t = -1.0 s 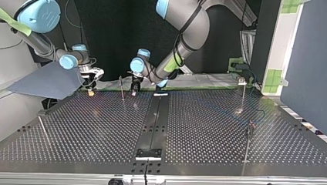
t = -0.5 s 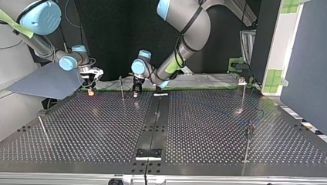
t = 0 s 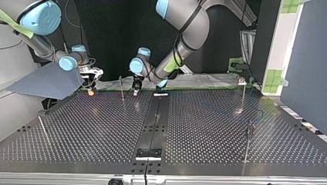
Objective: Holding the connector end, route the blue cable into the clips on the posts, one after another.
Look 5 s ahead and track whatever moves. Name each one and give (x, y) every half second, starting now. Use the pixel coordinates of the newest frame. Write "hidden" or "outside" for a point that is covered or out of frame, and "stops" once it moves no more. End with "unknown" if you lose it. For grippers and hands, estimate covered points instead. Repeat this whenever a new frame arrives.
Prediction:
blue cable: (188, 97) (187, 95) (186, 85) (185, 85) stops
robot's left gripper: (135, 91) (133, 90) (133, 81) (123, 78) (121, 75) (122, 74) (123, 74) (120, 76) (126, 86) (129, 79) (133, 74)

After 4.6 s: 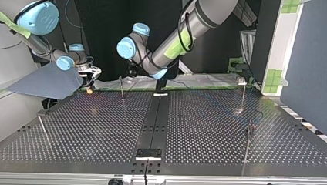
blue cable: (184, 84) (183, 84) (183, 84) (182, 85) (181, 84) (180, 85) (177, 87) (176, 88) (175, 90) stops
robot's left gripper: (130, 78) (135, 73) (141, 67) (149, 58) (164, 50) (176, 40) (185, 30) (187, 27) stops
robot's right gripper: (91, 89) (91, 87) (88, 87) (86, 88) (87, 86) (83, 86) (74, 96) (71, 98) stops

